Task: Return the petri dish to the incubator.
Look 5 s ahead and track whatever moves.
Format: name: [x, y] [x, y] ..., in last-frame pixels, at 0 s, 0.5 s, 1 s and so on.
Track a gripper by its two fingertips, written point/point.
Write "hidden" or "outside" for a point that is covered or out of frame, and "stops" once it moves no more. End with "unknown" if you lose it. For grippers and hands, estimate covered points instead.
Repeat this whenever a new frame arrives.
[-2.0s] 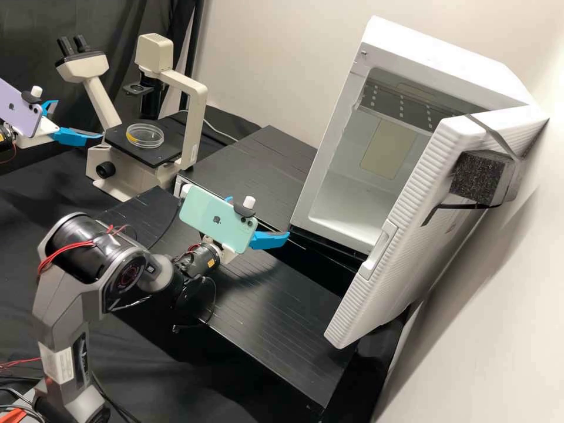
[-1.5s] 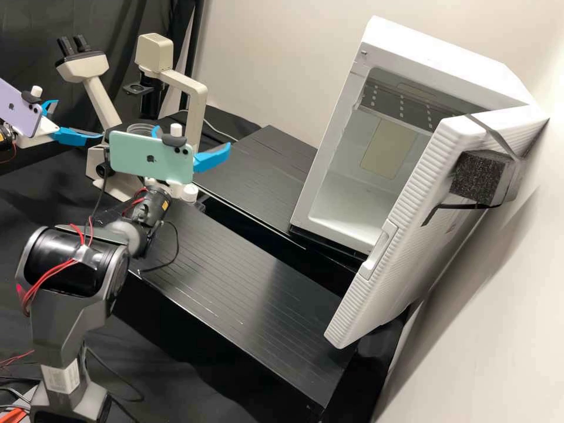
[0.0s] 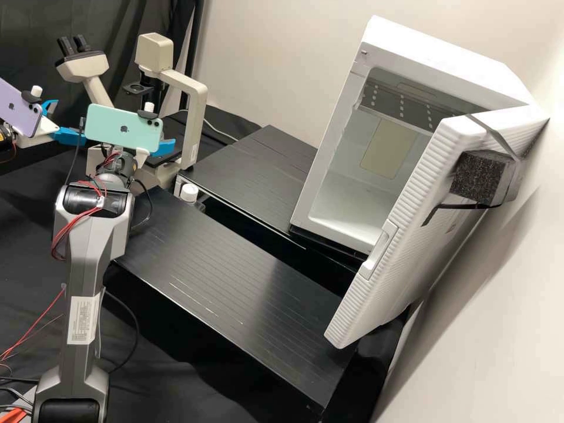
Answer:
clear petri dish: hidden [144, 136] hidden [144, 136] [146, 136] [146, 136] [149, 136] [152, 136] [155, 136] [157, 139] [159, 143]
robot's right gripper: [178, 142]/[105, 121] [170, 146]/[98, 123] [182, 149]/[114, 124] [184, 149]/[117, 127] [181, 152]/[115, 131] [174, 148]/[131, 135] [173, 148]/[131, 136] [174, 149]/[132, 137] [175, 150]/[134, 137] [177, 149]/[133, 135] [180, 140]/[135, 125]

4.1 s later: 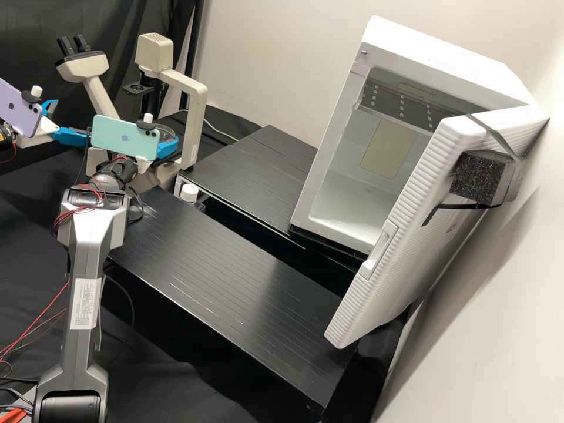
clear petri dish: [156, 136] [158, 140] [159, 144] [160, 156] [222, 190] [285, 209] [349, 228] [374, 232] [381, 228] hidden [375, 219]
robot's right gripper: [176, 150]/[134, 137] [177, 146]/[133, 132] [180, 144]/[135, 129] [181, 159]/[130, 149] [242, 198]/[195, 174] [321, 257]/[285, 215] [371, 250]/[337, 210] [396, 253]/[364, 214] [401, 237]/[365, 202] [401, 229]/[363, 197] [402, 245]/[344, 196]

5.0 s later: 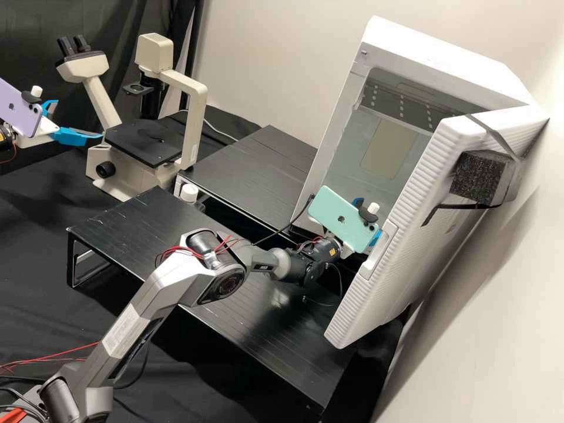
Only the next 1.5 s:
robot's right gripper: [402, 245]/[344, 196] [400, 248]/[342, 198] [387, 249]/[328, 196] [352, 260]/[291, 199]

